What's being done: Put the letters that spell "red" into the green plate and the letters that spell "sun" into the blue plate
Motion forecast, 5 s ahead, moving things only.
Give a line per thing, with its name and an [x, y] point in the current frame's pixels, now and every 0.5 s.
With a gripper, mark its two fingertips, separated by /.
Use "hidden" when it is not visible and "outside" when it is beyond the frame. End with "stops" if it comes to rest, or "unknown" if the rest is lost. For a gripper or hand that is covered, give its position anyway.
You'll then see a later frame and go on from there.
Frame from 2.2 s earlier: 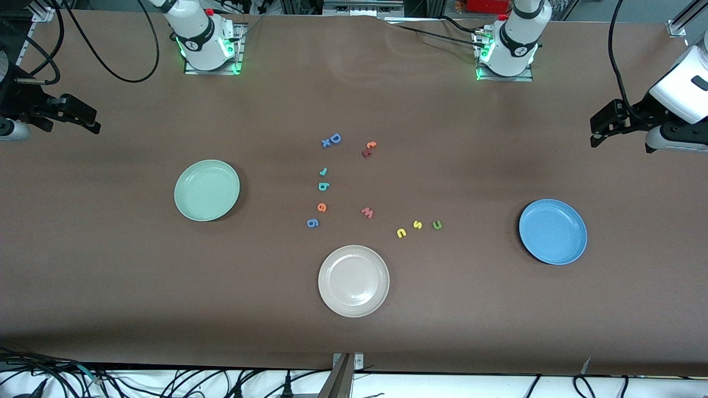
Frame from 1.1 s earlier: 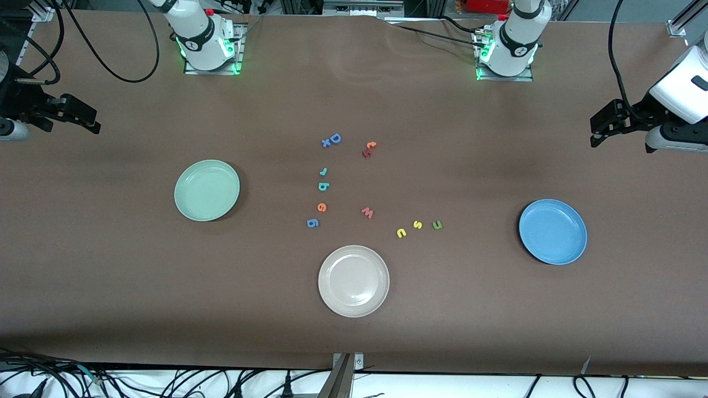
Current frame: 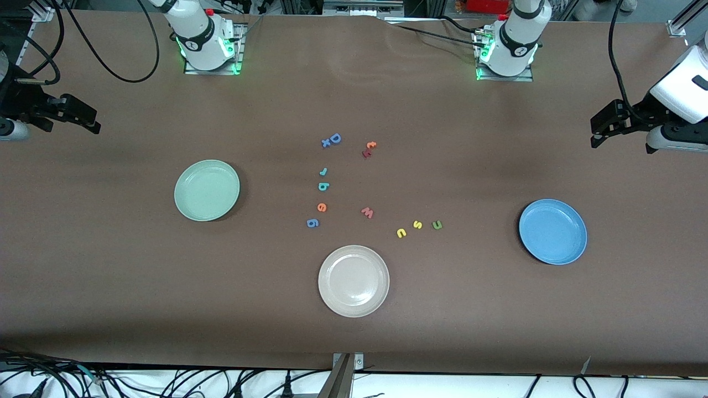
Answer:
robot's left gripper: [594, 144]/[644, 149] [594, 144]/[644, 149] [596, 143]/[647, 148] [597, 143]/[647, 148] [575, 168]/[621, 173] [553, 199]/[594, 204] [533, 212]/[570, 217] [525, 212]/[560, 219] [481, 209]/[513, 203] [454, 210]/[482, 200] [437, 220]/[463, 210]
robot's right gripper: [55, 129]/[98, 130] [55, 127]/[98, 129] [73, 128]/[116, 128] [154, 150]/[193, 142] [218, 177]/[254, 176] [270, 193]/[300, 199] [294, 194]/[321, 203] [303, 204]/[330, 213] [308, 203]/[332, 210] [311, 205]/[328, 211] [316, 208]/[324, 211]

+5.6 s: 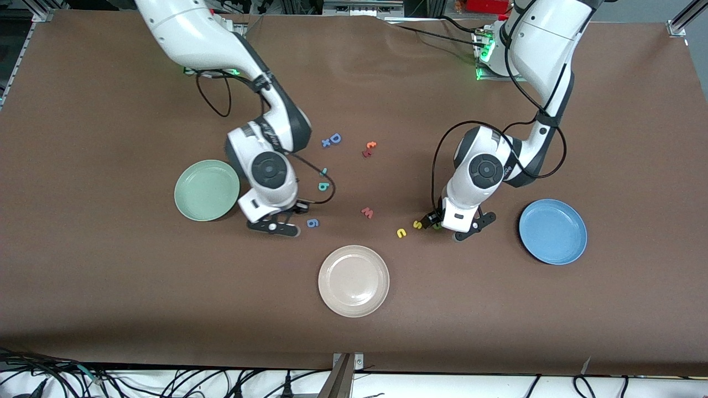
robot's left gripper: [427, 223]/[450, 209] [430, 226]/[453, 212] [429, 226]/[451, 213] [426, 226]/[447, 214] [430, 227]/[445, 219] [433, 226]/[440, 223] [448, 235]/[456, 232] [480, 242]/[489, 242] [516, 237]/[525, 238] [538, 233]/[547, 236] [556, 225]/[566, 228]
robot's right gripper: [281, 210]/[290, 212] [233, 207]/[242, 208] [205, 199]/[214, 199] [199, 198]/[219, 198] [195, 185]/[226, 185] [252, 173]/[281, 180] [298, 177]/[324, 189] [310, 182]/[333, 193] [316, 186]/[331, 193] [320, 188]/[328, 192] [312, 191]/[320, 195]

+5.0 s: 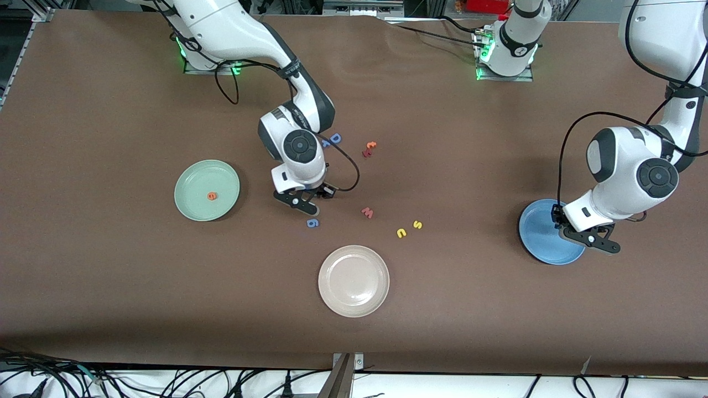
robot's left gripper: [557, 225]/[566, 228] [549, 221]/[558, 223] [546, 222]/[555, 225] [540, 222]/[560, 228] [525, 228]/[555, 236] [478, 225]/[507, 228] [436, 214]/[465, 217] [412, 218]/[439, 223] [410, 219]/[436, 224] [407, 218]/[432, 224] [408, 220]/[428, 225]
robot's right gripper: [311, 192]/[319, 195] [264, 194]/[273, 197] [209, 192]/[219, 193] [192, 187]/[201, 187] [191, 185]/[202, 185] [179, 184]/[209, 184] [226, 177]/[255, 182] [286, 170]/[309, 181] [310, 167]/[330, 178] [316, 167]/[330, 174] [319, 170]/[327, 174]

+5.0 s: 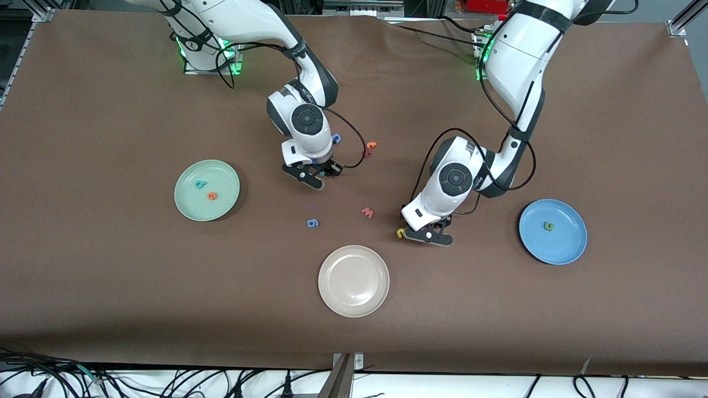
robot's left gripper: [408, 220]/[428, 225] [412, 224]/[422, 226] [415, 227]/[424, 229] [473, 245]/[482, 249] [529, 243]/[538, 247] [541, 234]/[549, 238] [536, 234]/[544, 238] [530, 232]/[552, 243] [512, 232]/[542, 246] [440, 228]/[470, 227] [414, 238]/[434, 221]
robot's right gripper: [319, 170]/[327, 174] [321, 172]/[324, 174] [283, 179]/[287, 181] [226, 178]/[230, 178] [209, 176]/[213, 177] [215, 174]/[219, 175] [206, 175]/[229, 177] [193, 171]/[227, 173] [148, 157]/[189, 161] [73, 144]/[115, 145] [48, 121]/[94, 120]

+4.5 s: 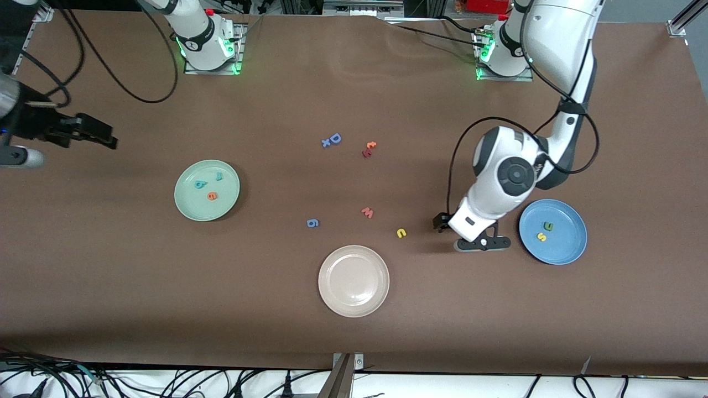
yellow letter n: [402, 232] hidden hidden hidden hidden hidden hidden hidden hidden [547, 232] [547, 232]
robot's left gripper: [442, 228]/[472, 227] [415, 238]/[435, 221] [397, 240]/[415, 222] [393, 238]/[410, 221] [394, 234]/[401, 228] [398, 236]/[405, 232] [445, 248]/[454, 247] [514, 251]/[523, 253] [543, 239]/[552, 243] [543, 228]/[551, 231] [539, 226]/[556, 234]
robot's right gripper: [76, 144]/[119, 146] [48, 122]/[93, 120] [56, 127]/[102, 126] [59, 127]/[106, 127] [63, 131]/[108, 131] [51, 130]/[96, 131] stops

